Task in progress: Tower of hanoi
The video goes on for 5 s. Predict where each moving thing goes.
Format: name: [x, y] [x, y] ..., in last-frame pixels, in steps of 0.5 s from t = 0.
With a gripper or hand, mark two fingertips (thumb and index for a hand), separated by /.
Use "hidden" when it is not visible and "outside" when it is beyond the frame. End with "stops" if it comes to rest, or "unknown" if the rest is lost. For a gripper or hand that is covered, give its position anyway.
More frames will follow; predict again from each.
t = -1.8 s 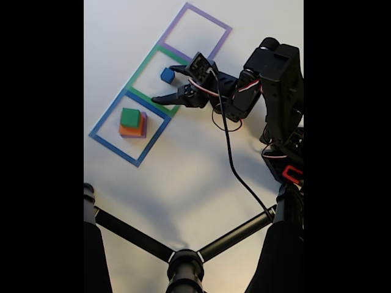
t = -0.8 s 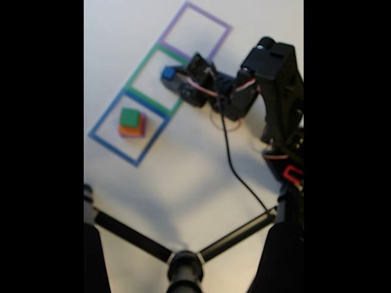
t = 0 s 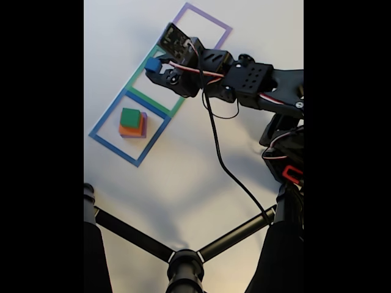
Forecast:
small blue cube: [153, 65] [177, 73] [179, 94] [155, 101] [131, 109] stops
black robot gripper: [153, 59]/[147, 73] [180, 66]/[174, 85] [182, 87]/[177, 106] [156, 94]/[151, 112] [130, 101]/[125, 118] [127, 103]/[122, 119] [129, 104]/[124, 120] [130, 103]/[122, 129] [123, 101]/[117, 134] [140, 89]/[135, 115] [164, 75]/[160, 90]

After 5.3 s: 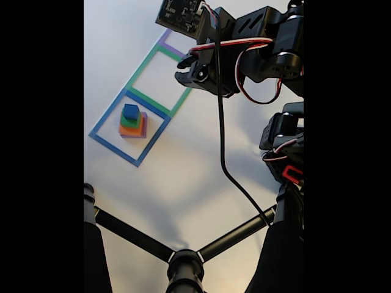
black robot gripper: [178, 66]/[175, 76] [189, 72]/[187, 78] [199, 77]/[198, 79] [210, 83]/[210, 81] [207, 85]/[206, 83] [206, 85]/[204, 83] [209, 92]/[205, 87] [210, 97]/[204, 90] stops

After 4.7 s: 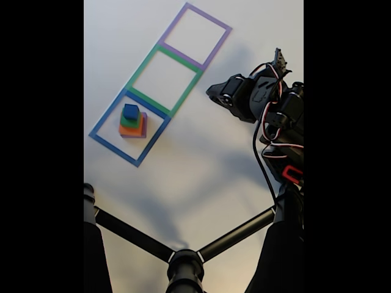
human hand: outside outside outside outside outside outside [201, 57]/[172, 66] [144, 114]/[137, 145] [137, 111]/[133, 139] [135, 108]/[130, 129] [134, 108]/[129, 132]

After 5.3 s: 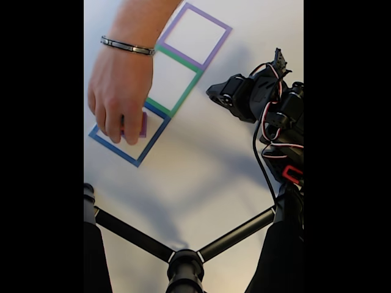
green block: [131, 118] hidden hidden hidden [200, 23] stops
orange block: [131, 121] hidden hidden hidden [198, 29] stops
large purple block: [133, 125] [134, 126] [159, 86] [186, 50] [197, 36] stops
human hand: [134, 111]/[132, 142] [136, 112]/[133, 140] [162, 72]/[156, 96] [192, 36]/[182, 57] [204, 19]/[194, 41] [205, 13]/[194, 33] [204, 7]/[193, 23] outside outside outside outside

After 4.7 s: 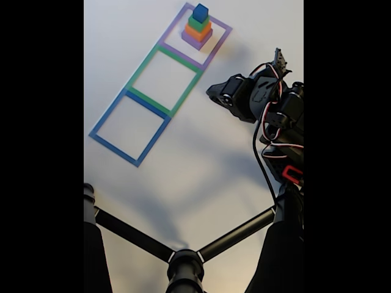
black robot gripper: [210, 96]/[206, 92] [210, 96]/[206, 92] [210, 96]/[206, 92] [210, 96]/[206, 92] [210, 96]/[206, 92] [210, 96]/[206, 92] [210, 96]/[206, 92] [205, 69]/[202, 64] [204, 36]/[202, 32] [209, 24]/[207, 23] [222, 27]/[219, 29]

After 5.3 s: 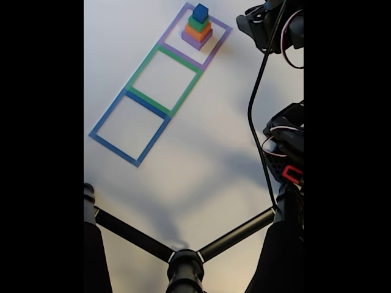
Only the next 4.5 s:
black robot gripper: [239, 18]/[237, 20] [252, 17]/[235, 23] [235, 18]/[202, 39] [229, 16]/[192, 42] [227, 14]/[190, 41] [223, 10]/[186, 36] [216, 4]/[180, 28] [213, 4]/[179, 26] [208, 4]/[178, 25] [204, 6]/[178, 24]

